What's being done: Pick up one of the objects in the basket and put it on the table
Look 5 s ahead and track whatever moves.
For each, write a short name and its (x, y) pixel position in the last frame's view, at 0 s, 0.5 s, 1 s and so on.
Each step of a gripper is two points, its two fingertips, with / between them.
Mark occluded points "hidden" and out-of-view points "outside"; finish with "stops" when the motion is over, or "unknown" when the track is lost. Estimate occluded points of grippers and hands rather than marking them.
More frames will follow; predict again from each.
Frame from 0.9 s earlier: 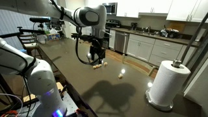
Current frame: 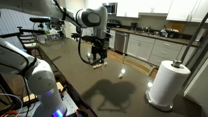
gripper: (102, 63)/(95, 60) (107, 59)/(99, 57) (106, 55)/(98, 54) (104, 53)/(96, 53) (101, 53)/(94, 53) (98, 56)/(91, 55) (98, 58)/(91, 58) (98, 61)/(91, 61) (98, 63)/(92, 62) (96, 63)/(93, 63) (97, 64)/(92, 63)

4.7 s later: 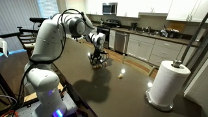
small tan ball-shaped piece: (93, 63) (94, 63) (94, 63) (94, 63) (96, 59) (98, 55) (102, 52) (111, 52) (114, 58) (115, 63) (116, 66)
gripper: (96, 63)/(93, 63) (96, 64)/(93, 63) (95, 64)/(94, 63) (95, 63)/(94, 63) (95, 60)/(95, 60) (97, 55)/(96, 55) (103, 52)/(102, 52) (112, 53)/(112, 53) (115, 58)/(115, 58) (115, 63)/(115, 63) (116, 66)/(116, 66)

